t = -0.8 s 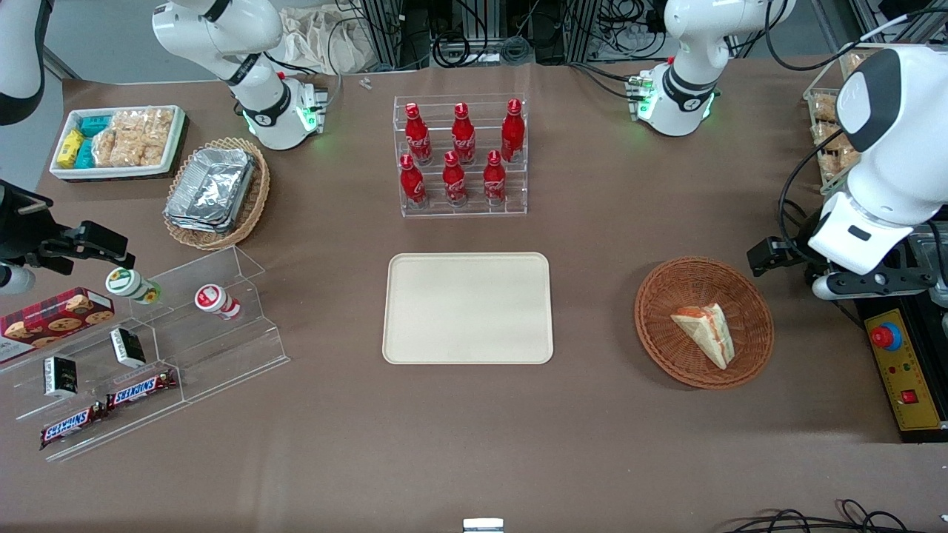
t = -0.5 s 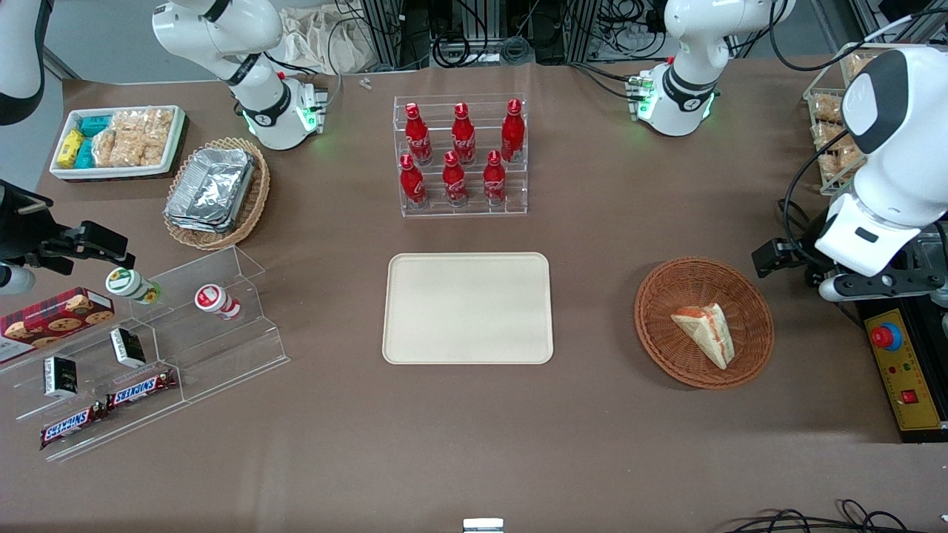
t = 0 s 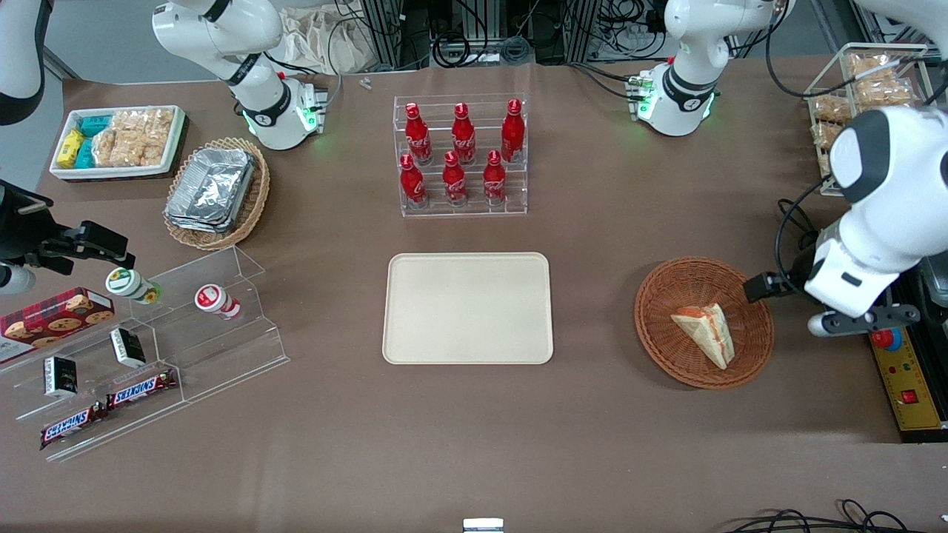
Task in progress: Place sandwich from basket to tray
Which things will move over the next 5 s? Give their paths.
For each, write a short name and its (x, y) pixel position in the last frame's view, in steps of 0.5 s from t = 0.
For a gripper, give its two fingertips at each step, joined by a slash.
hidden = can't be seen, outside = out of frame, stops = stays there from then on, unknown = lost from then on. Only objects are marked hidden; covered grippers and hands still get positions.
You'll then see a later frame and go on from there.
triangular sandwich: (707, 332) (707, 332) (707, 332) (707, 332) (707, 332) (705, 334) (710, 337) (713, 335) (661, 327) (576, 319) (559, 315)
gripper: (751, 305)/(802, 298) (728, 315)/(771, 304) (714, 326)/(754, 312) (704, 339)/(741, 323) (694, 334)/(730, 318) (690, 335)/(718, 323) (696, 340)/(709, 333) (741, 337)/(749, 333) (649, 321)/(657, 319) (547, 307)/(555, 307) (530, 300)/(537, 300)

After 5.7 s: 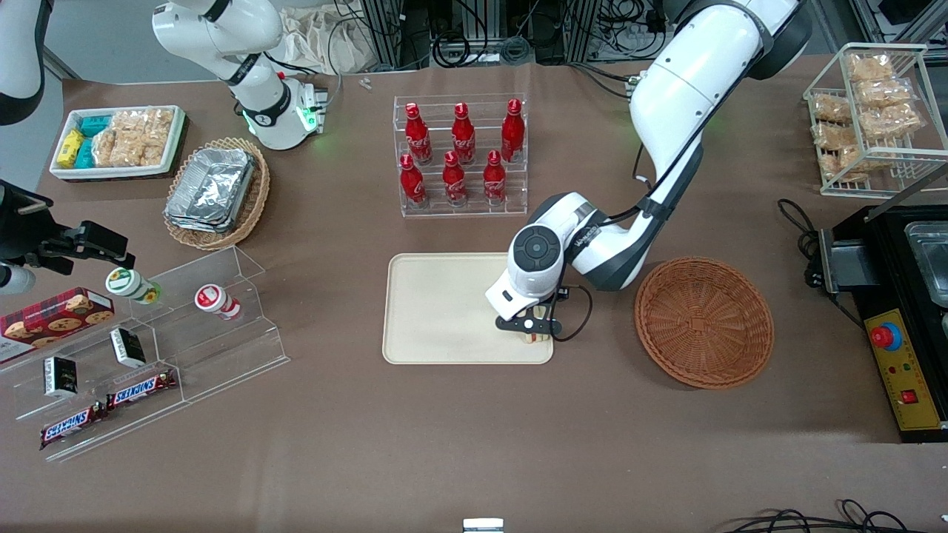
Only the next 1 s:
gripper: (520, 301)/(544, 303) (534, 311)/(577, 307) (629, 312)/(678, 296)

